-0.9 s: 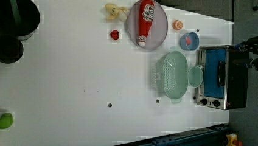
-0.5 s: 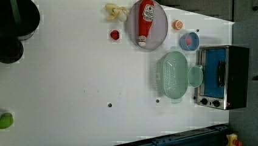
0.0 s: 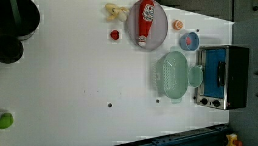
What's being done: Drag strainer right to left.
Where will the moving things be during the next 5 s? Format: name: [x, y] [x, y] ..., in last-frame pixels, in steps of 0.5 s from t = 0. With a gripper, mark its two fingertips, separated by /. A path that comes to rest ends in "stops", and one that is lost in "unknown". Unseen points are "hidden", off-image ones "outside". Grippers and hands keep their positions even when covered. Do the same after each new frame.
green oval strainer: [173, 75] [173, 75] [173, 75] [172, 75] [168, 79] [158, 78] [143, 77] [128, 78] [120, 78] [109, 77] [100, 80]
black two-finger gripper: [254, 73]/[257, 91] [199, 76]/[204, 93] [164, 75]/[168, 91] [163, 70]/[164, 87] [160, 73]/[161, 90] [148, 72]/[149, 90] [131, 70]/[133, 89] [116, 69]/[118, 88] [106, 69]/[108, 89] [93, 68]/[95, 89] [82, 70]/[84, 92]

